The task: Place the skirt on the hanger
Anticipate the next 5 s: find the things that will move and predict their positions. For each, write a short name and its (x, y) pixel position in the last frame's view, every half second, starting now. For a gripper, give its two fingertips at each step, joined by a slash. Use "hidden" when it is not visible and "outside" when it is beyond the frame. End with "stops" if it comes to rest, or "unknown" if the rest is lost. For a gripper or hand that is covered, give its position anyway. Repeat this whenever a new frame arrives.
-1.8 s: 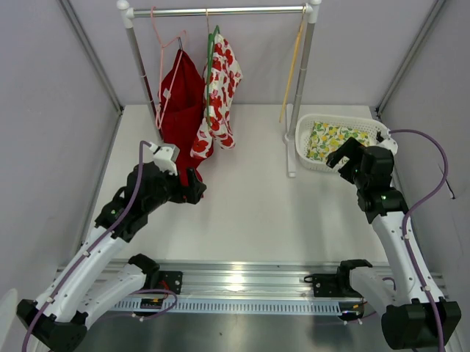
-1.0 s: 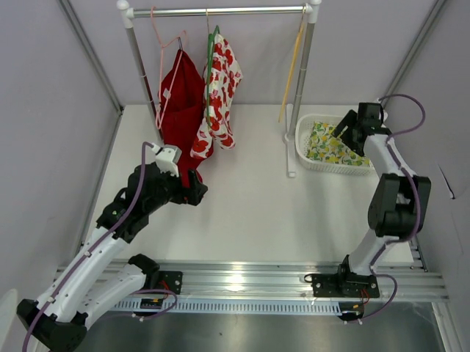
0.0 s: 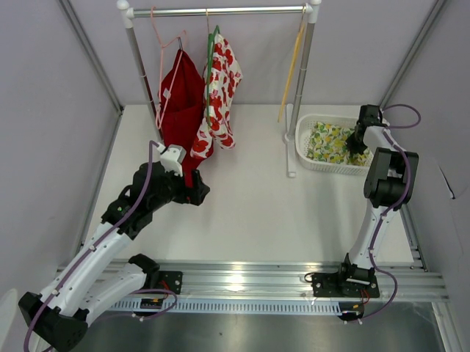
lemon-print skirt: (337, 144) (349, 122) (326, 151) (282, 193) (258, 198) (262, 207) (264, 210) (263, 210) (263, 209) (259, 204) (249, 199)
robot's left gripper: (185, 183)/(208, 188) (185, 182)/(208, 188) (185, 182)/(208, 188) (194, 190)/(214, 195) (196, 191)/(216, 193) (198, 198)/(218, 198) (200, 207)/(219, 203) (208, 206)/(225, 200) (217, 204)/(227, 199) (228, 186)/(228, 186) (252, 143)/(252, 143)
robot's right gripper: (351, 151)/(351, 151) (363, 98)/(363, 98) (342, 110)/(342, 110) (283, 156)/(283, 156) (256, 166)/(256, 166) (290, 194)/(305, 196) (277, 196)/(294, 195) (289, 190)/(307, 190) (290, 191)/(308, 192) (292, 187)/(307, 188) (297, 173)/(310, 176)

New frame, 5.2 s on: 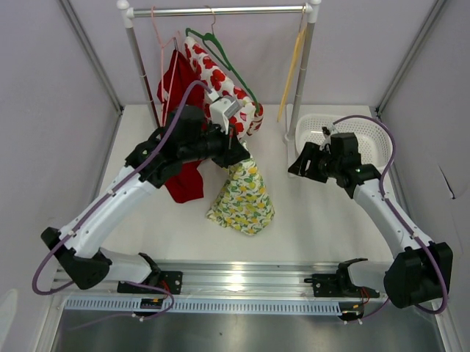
lemon-print skirt: (242, 199) (239, 223) (239, 237) (240, 239) (237, 225) (229, 185) (255, 160) (254, 162) (254, 211) (253, 219) (253, 219)
robot's left gripper: (249, 155)/(249, 155) (214, 232)/(214, 232) (210, 256)/(210, 256) (209, 257)/(209, 257) (209, 245)/(209, 245) (188, 173)/(188, 173) (205, 126)/(205, 126) (206, 147)/(206, 147) (204, 219)/(208, 217) (197, 196)/(208, 197) (212, 122)/(226, 124)
robot's right gripper: (290, 170)/(303, 173) (267, 180)/(281, 181) (232, 195)/(248, 190) (215, 190)/(229, 183) (232, 183)/(232, 183) (285, 135)/(285, 135) (317, 124)/(317, 124) (316, 143)/(316, 143) (306, 209)/(317, 215) (302, 206)/(316, 213) (310, 171)/(322, 178)

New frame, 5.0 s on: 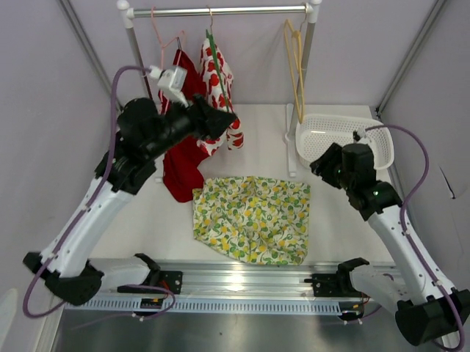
yellow hanger: (297, 67) (297, 67) (296, 67) (291, 67) (283, 64) (272, 63) (262, 94) (254, 141) (256, 174) (258, 181) (255, 186)
robot's left gripper: (222, 112)/(237, 115) (282, 62)/(311, 65) (286, 76)/(310, 79) (294, 68)/(294, 68) (285, 60)/(285, 60) (271, 52)/(271, 52) (258, 90)/(258, 90) (242, 148)/(242, 148) (248, 166)/(248, 166) (249, 172)/(249, 172) (253, 163)/(262, 172)
robot's right gripper: (312, 164)/(324, 171) (315, 141)/(327, 148) (313, 142)/(325, 148) (315, 143)/(327, 148) (313, 143)/(325, 149) (312, 143)/(325, 148) (314, 146)/(327, 152) (292, 148)/(310, 146) (267, 146)/(288, 139) (270, 141)/(271, 141) (260, 145)/(261, 145)

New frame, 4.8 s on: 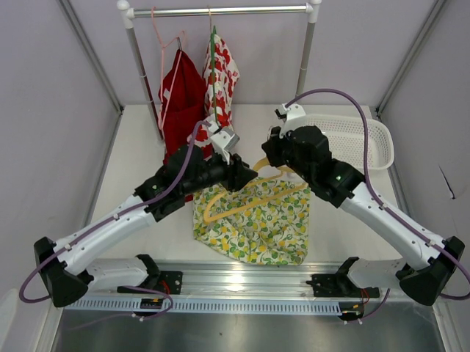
lemon-print skirt: (253, 219) (253, 219) (253, 219) (253, 219) (253, 219) (253, 219) (253, 218) (254, 213) (252, 205) (263, 195) (264, 195)
yellow hanger: (256, 186) (251, 185) (238, 188) (240, 212) (245, 231) (246, 245) (242, 250) (242, 250) (244, 249) (255, 236) (260, 230)
robot's left gripper: (250, 167)/(257, 174) (259, 166)/(260, 167) (242, 169)/(242, 169) (243, 187)/(243, 187) (247, 215)/(247, 215) (248, 227)/(248, 227) (245, 232)/(245, 232) (245, 233)/(245, 233) (246, 231)/(246, 231) (253, 218)/(253, 218) (258, 212)/(258, 212)
robot's right gripper: (264, 144)/(265, 144) (259, 145)/(260, 145) (260, 156)/(284, 151) (287, 200)/(304, 199) (289, 210)/(307, 208) (294, 195)/(314, 198) (288, 201)/(309, 205) (297, 193)/(299, 193) (286, 169)/(286, 169) (284, 165)/(302, 167) (276, 187)/(288, 186)

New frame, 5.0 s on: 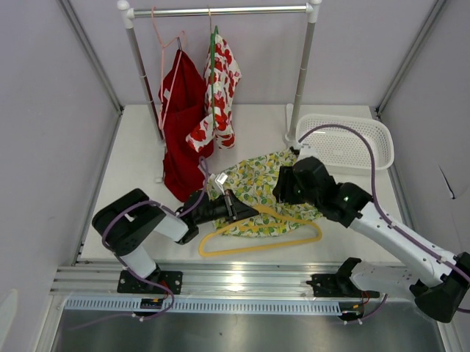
yellow hanger: (260, 230) (264, 219) (265, 218) (265, 215) (266, 213) (264, 213) (267, 212) (271, 211) stops
robot's left gripper: (259, 212)/(259, 212) (268, 203)/(268, 203) (266, 204)/(266, 204) (264, 200)/(264, 200) (264, 200)/(264, 200) (263, 199)/(263, 199) (265, 198)/(265, 198) (269, 195)/(269, 195) (268, 195)/(268, 195) (265, 198)/(265, 198) (268, 192)/(268, 192)
robot's right gripper: (274, 191)/(286, 190) (261, 218)/(275, 214) (247, 226)/(259, 221) (237, 227)/(252, 223) (231, 225)/(250, 219) (232, 222)/(247, 219) (239, 221)/(240, 221) (242, 229)/(243, 229) (237, 239)/(255, 234) (262, 201)/(281, 201) (234, 224)/(252, 216)

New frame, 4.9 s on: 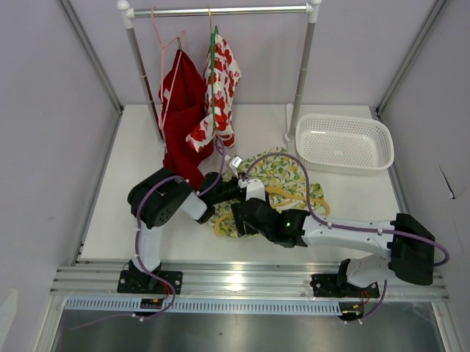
lemon-print skirt: (265, 195) (265, 192) (261, 195) (259, 200) (256, 203) (254, 208) (254, 208) (254, 209) (255, 211) (258, 213) (262, 219)
yellow hanger: (272, 208) (272, 206) (273, 198) (273, 196) (271, 196) (269, 199) (269, 199) (268, 199) (268, 199) (266, 199) (263, 203)
robot's left gripper: (268, 192)/(268, 192) (269, 190)/(269, 190) (269, 182)/(269, 182) (270, 182)/(270, 182) (266, 182)/(266, 182) (265, 185)/(265, 185) (265, 185)/(265, 185) (264, 185)/(264, 185) (263, 184)/(263, 184) (260, 184)/(260, 184) (262, 191)/(262, 191)
robot's right gripper: (237, 222)/(254, 215) (243, 216)/(248, 215) (251, 234)/(252, 233) (259, 250)/(262, 250) (253, 255)/(268, 250) (291, 191)/(306, 195) (289, 197)/(305, 200) (301, 204)/(305, 205) (307, 213)/(308, 213) (312, 219)/(314, 220) (294, 204)/(310, 207)

